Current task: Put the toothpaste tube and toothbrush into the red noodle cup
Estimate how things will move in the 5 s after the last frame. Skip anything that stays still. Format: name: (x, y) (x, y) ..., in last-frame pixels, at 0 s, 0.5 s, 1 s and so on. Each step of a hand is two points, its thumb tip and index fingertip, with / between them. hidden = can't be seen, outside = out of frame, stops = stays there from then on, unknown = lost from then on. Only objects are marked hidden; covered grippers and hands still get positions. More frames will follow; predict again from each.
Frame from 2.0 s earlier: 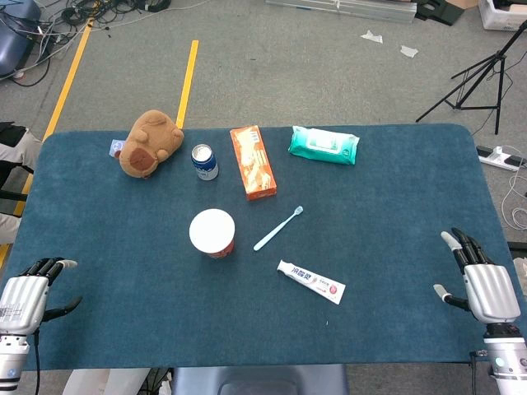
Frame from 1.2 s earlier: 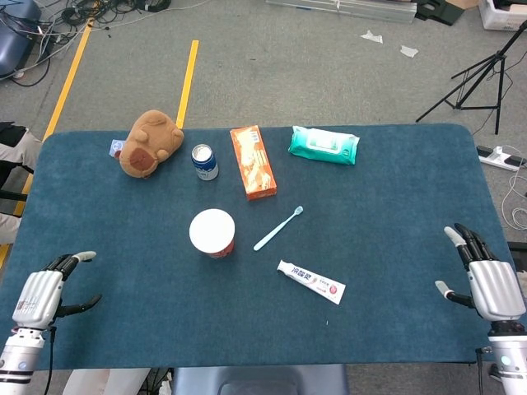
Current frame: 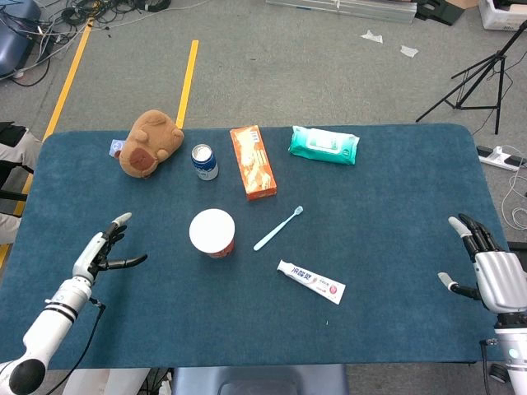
red noodle cup: (212, 234) (212, 234) (212, 234) (212, 234) (212, 234) (213, 234) (217, 236) (226, 242) (236, 250) (245, 257) (247, 259)
left robot hand: (146, 256)/(130, 215) (161, 246)/(145, 209) (175, 241)/(162, 206) (185, 245)/(174, 212) (195, 249)/(185, 216) (203, 253)/(197, 218) (211, 258)/(204, 221) (219, 266)/(212, 229) (226, 275)/(221, 237) (232, 284)/(230, 245) (229, 285)/(227, 244)
right robot hand: (440, 274)/(450, 218) (441, 276)/(452, 221) (441, 277)/(451, 221) (441, 279)/(451, 224) (440, 280)/(450, 225) (439, 282)/(449, 226) (439, 282)/(449, 227) (439, 283)/(448, 228) (439, 285)/(448, 230) stops

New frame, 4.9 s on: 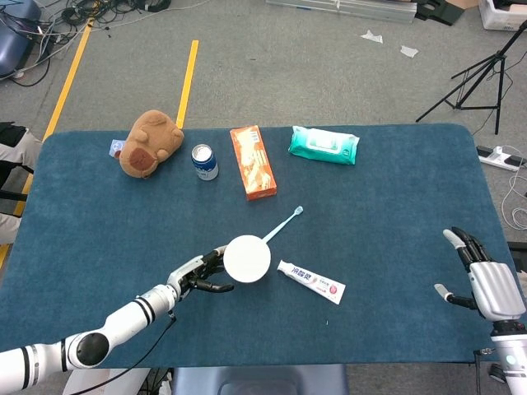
white toothpaste tube: (314, 282) (314, 282) (314, 282) (314, 282) (314, 282) (314, 282) (314, 282) (313, 281) (319, 276) (329, 268) (336, 262)
left robot hand: (233, 287)/(231, 247) (212, 277)/(207, 234) (166, 273)/(154, 220) (128, 293)/(122, 233) (100, 307)/(93, 245) (83, 314)/(75, 252) (77, 319)/(68, 258) (74, 322)/(65, 260) (74, 323)/(64, 262) (77, 324)/(68, 263) (77, 324)/(69, 263)
right robot hand: (436, 286)/(445, 231) (431, 283)/(441, 229) (410, 276)/(413, 231) (371, 272)/(375, 230) (336, 272)/(343, 220) (316, 278)/(320, 224) (306, 282)/(307, 230) (298, 284)/(297, 234) (306, 281)/(306, 230) (322, 276)/(324, 225) (340, 269)/(346, 219)

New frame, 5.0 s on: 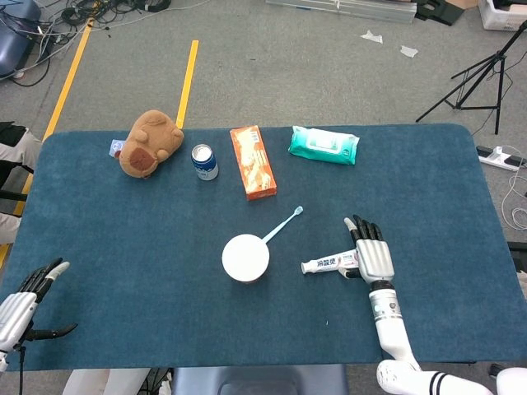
right robot hand: (340, 269)/(346, 219) (332, 272)/(332, 225) (325, 269)/(320, 234) (324, 274)/(317, 245) (321, 275)/(314, 249) (319, 275)/(313, 252) (317, 275)/(311, 257) (318, 273)/(313, 260) (318, 272)/(313, 260) (320, 270)/(315, 258) (327, 265)/(321, 251)

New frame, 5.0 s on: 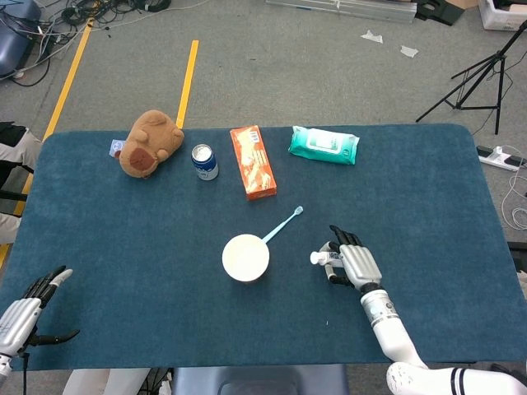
white toothpaste tube: (338, 260) (339, 255) (337, 247) (329, 228) (303, 213) (265, 216) (238, 232) (231, 244) (227, 252) (228, 257) (231, 259)
left robot hand: (79, 331)/(72, 271) (80, 329)/(73, 269) (80, 328)/(73, 268) (80, 328)/(73, 268) (79, 328)/(71, 268) (78, 329)/(70, 269) (74, 330)/(67, 270) (72, 333)/(64, 273) (71, 335)/(63, 276) stops
right robot hand: (327, 265)/(321, 251) (333, 259)/(328, 243) (337, 251)/(333, 235) (329, 234)/(325, 215) (303, 219)/(297, 199) (267, 223)/(258, 203) (241, 240)/(229, 220) (234, 252)/(222, 231) (230, 260)/(220, 239) (230, 264)/(222, 243) (233, 266)/(226, 245)

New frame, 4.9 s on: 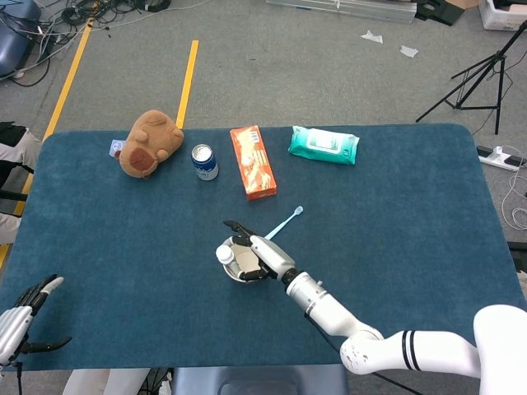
white toothpaste tube: (231, 259) (233, 260) (235, 260) (238, 261) (241, 262) (244, 260) (247, 259) (251, 254) (253, 252) (250, 255) (246, 257)
right robot hand: (233, 266)/(226, 245) (235, 266)/(228, 246) (238, 267)/(230, 246) (241, 267)/(233, 246) (245, 268)/(237, 247) (248, 267)/(240, 246) (251, 266)/(243, 244) (255, 262)/(248, 240) (258, 258)/(250, 238) (255, 262)/(247, 241) (254, 264)/(242, 243)

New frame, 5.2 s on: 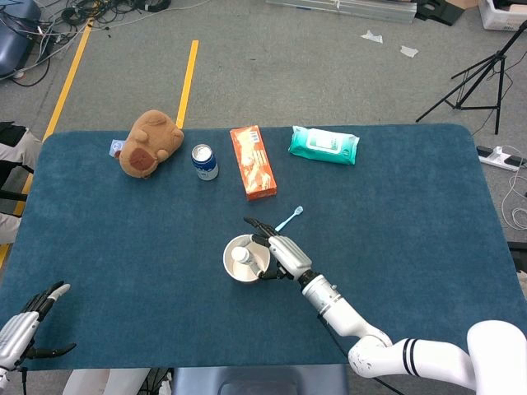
red noodle cup: (247, 258) (233, 270) (236, 266) (244, 261) stops
white toothpaste tube: (245, 258) (226, 278) (230, 273) (237, 266) stops
right robot hand: (254, 265)/(240, 244) (249, 268)/(237, 233) (255, 263)/(243, 231) (262, 263)/(252, 230) (266, 263)/(256, 228) (274, 257)/(264, 222) (298, 238)/(288, 213) (305, 232)/(295, 212) (296, 236)/(285, 219) (288, 237)/(276, 222) (284, 242)/(271, 226)

